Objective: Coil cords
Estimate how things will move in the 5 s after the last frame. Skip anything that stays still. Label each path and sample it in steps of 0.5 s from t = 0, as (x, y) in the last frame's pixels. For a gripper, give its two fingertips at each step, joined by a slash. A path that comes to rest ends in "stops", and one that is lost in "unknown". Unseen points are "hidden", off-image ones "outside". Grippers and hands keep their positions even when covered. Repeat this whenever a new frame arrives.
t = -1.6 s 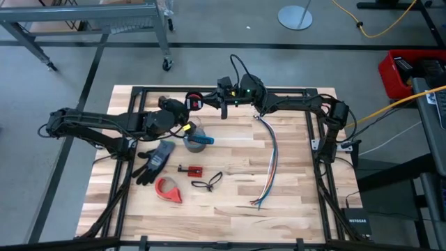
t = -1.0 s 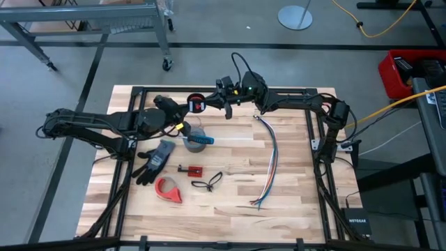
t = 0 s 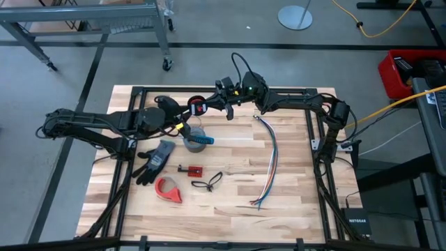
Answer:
black spool of red wire: (197, 105) (197, 106) (198, 106) (199, 107) (199, 107) (194, 103) (173, 95) (145, 95) (149, 107) (163, 117) (171, 128)
robot's left gripper: (191, 106)/(194, 109) (192, 107)/(195, 111) (192, 106)/(195, 110) (193, 107)/(195, 110) (194, 107)/(194, 107) (189, 105)/(189, 105) (173, 98)/(173, 98) (142, 98)/(142, 98) (143, 111)/(143, 111) (163, 121)/(163, 121) (170, 135)/(170, 135)
robot's right gripper: (201, 105)/(201, 104) (202, 103)/(202, 103) (202, 104)/(202, 104) (203, 107)/(203, 107) (203, 107)/(203, 106) (204, 107)/(202, 103) (214, 97)/(210, 93) (228, 98)/(222, 94) (240, 90)/(234, 84) (245, 92)/(240, 86) (246, 98)/(243, 92)

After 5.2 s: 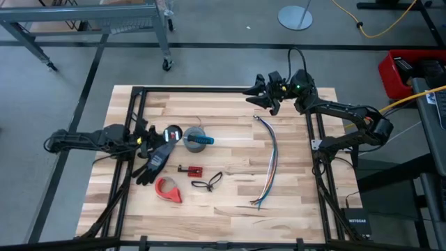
black spool of red wire: (173, 134) (171, 119) (167, 116) (163, 114) (162, 120) (162, 123) (161, 124) (164, 124) (169, 124) stops
robot's left gripper: (171, 139)/(171, 139) (171, 127)/(171, 127) (167, 120)/(167, 120) (161, 119)/(161, 119) (163, 128)/(163, 128) (162, 131)/(162, 131) (162, 134)/(164, 132) (164, 135)/(166, 132) (165, 130)/(166, 129) (165, 126)/(165, 126) (158, 112)/(158, 112)
robot's right gripper: (246, 98)/(243, 92) (244, 104)/(240, 98) (243, 114)/(238, 107) (242, 115)/(238, 107) (245, 121)/(240, 113) (246, 122)/(240, 114) (246, 122)/(240, 115) (249, 123)/(243, 115) (249, 123)/(243, 115) (249, 123)/(243, 115) (257, 123)/(250, 115)

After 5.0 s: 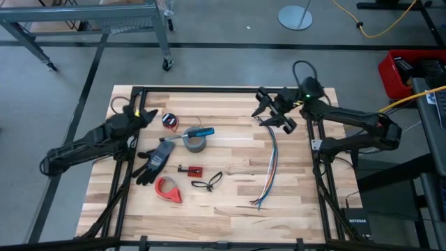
robot's left gripper: (158, 112)/(158, 112) (155, 116)/(155, 116) (165, 127)/(165, 128) (171, 136)/(171, 136) (172, 140)/(172, 140) stops
robot's right gripper: (257, 123)/(250, 115) (271, 114)/(265, 105) (269, 107)/(264, 99) (269, 107)/(264, 99) (278, 104)/(275, 96) (285, 113)/(282, 105) (297, 120)/(295, 111) (288, 128)/(285, 120) (284, 142)/(280, 135) (289, 158)/(282, 151) (288, 164)/(282, 156)

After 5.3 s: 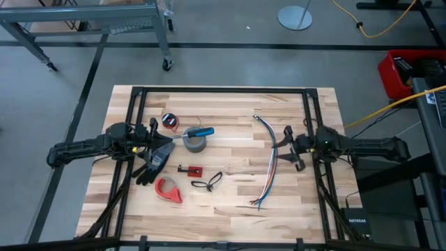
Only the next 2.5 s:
robot's right gripper: (275, 158)/(272, 149) (271, 154)/(270, 145) (270, 149)/(270, 141) (272, 146)/(272, 138) stops

